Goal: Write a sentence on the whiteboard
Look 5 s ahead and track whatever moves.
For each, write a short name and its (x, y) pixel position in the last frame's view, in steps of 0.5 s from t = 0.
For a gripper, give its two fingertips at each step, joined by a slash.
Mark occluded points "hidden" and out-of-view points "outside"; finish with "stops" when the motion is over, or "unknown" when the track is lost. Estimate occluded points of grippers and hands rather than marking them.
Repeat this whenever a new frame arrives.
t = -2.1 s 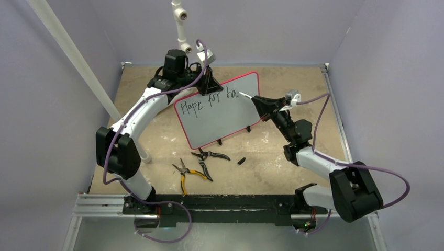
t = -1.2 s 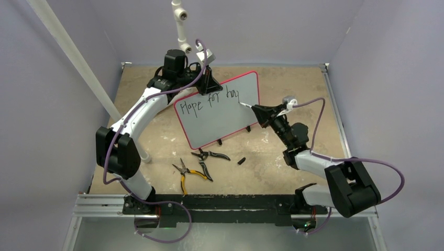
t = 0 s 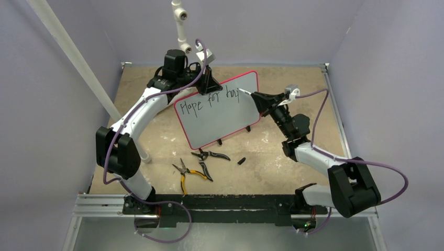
robot's right gripper: (253, 92)/(254, 92) (257, 90)/(258, 90) (254, 96)/(255, 95) (254, 96)/(255, 95) (257, 94)/(258, 93) (258, 100)/(259, 100) (259, 99)/(260, 98) (258, 92)/(259, 91) (260, 90)/(261, 90) (260, 94)/(261, 94) (258, 95)/(259, 95)

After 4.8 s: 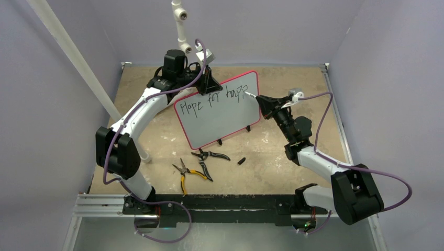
white marker pen: (254, 96) (253, 95) (253, 98) (254, 102) (257, 98) (258, 94) (259, 90) stops
robot's right gripper: (258, 95)/(259, 95) (257, 94)/(258, 94) (257, 96)/(258, 95) (258, 100)/(259, 100) (263, 98)/(264, 98) (263, 92)/(264, 92) (263, 90)/(264, 90) (265, 91)/(266, 90) stops

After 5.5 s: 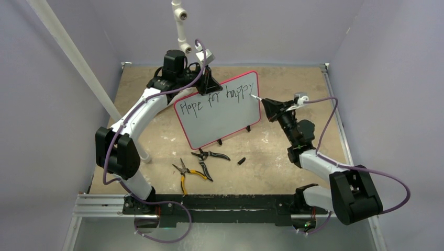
white marker pen: (259, 98) (266, 96) (257, 105) (222, 124) (206, 128) (204, 127) (203, 126) (205, 128) (206, 122) stops
robot's left gripper: (223, 87)/(223, 88) (223, 84)/(226, 88) (203, 67)/(216, 76) (170, 94)/(187, 98) (174, 110)/(186, 115) (178, 112)/(184, 114) stops
robot's right gripper: (264, 98)/(265, 98) (270, 96)/(271, 96) (261, 105)/(262, 105) (225, 122)/(225, 121) (209, 126)/(210, 125) (209, 123)/(209, 122) (207, 122)/(207, 122) (208, 126)/(208, 126) (210, 121)/(211, 120) (209, 116)/(210, 115) (211, 121)/(212, 120)

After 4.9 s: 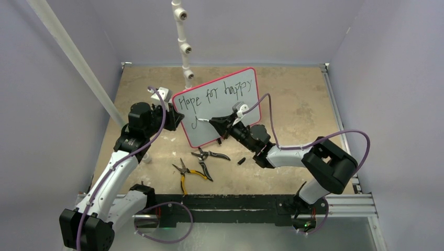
robot's left gripper: (181, 114)/(184, 115) (181, 114)/(184, 115) (181, 115)/(185, 116) (172, 111)/(180, 112) (180, 114)/(186, 115) stops
robot's right gripper: (210, 119)/(211, 118) (212, 123)/(213, 122) (215, 124)/(215, 123) (216, 121)/(217, 120) (214, 123)/(215, 122) (213, 122)/(214, 121) (213, 123)/(214, 122) (215, 125)/(216, 124) (217, 122)/(218, 121) stops

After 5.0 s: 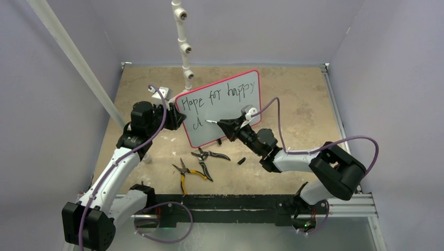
robot's right gripper: (218, 121)/(219, 120) (217, 122)/(218, 122) (218, 123)/(219, 122) (220, 121)/(221, 121) (219, 118)/(220, 117) (221, 121)/(222, 121) (223, 118)/(224, 117) (223, 120)/(224, 119) (226, 121)/(227, 121) (227, 119)/(228, 118) (227, 117)/(228, 116)

